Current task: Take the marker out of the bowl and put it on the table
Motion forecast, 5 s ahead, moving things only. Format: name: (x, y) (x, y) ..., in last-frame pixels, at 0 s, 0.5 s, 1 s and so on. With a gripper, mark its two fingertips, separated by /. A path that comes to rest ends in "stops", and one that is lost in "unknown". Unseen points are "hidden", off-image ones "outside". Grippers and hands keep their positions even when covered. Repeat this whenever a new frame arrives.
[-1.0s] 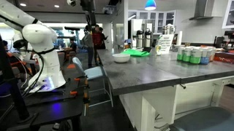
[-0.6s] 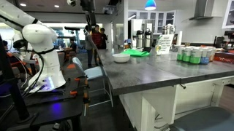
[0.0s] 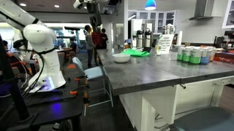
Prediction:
gripper: (99, 33)/(95, 32) (114, 39)/(109, 39) (119, 46)/(115, 46) (119, 51)/(115, 50) (123, 54)/(118, 53) (123, 58)/(118, 56) (124, 59)/(120, 57) (124, 60)/(121, 58) (124, 60)/(123, 59) (124, 49)/(123, 49) (126, 46)/(125, 46)

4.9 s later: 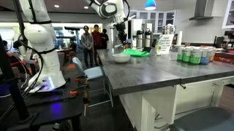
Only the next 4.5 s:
white marker with black cap: (120, 45) (127, 51) (131, 61) (134, 66) (136, 71) (138, 74) (139, 77) hidden hidden hidden
gripper: (124, 45)/(124, 45) (129, 52)/(129, 52) (134, 62)/(133, 61) (137, 64)/(135, 63) (136, 57)/(132, 56) (129, 47)/(124, 46) (134, 55)/(130, 53) (140, 69)/(137, 65) (140, 74)/(139, 70) (138, 61)/(136, 58)

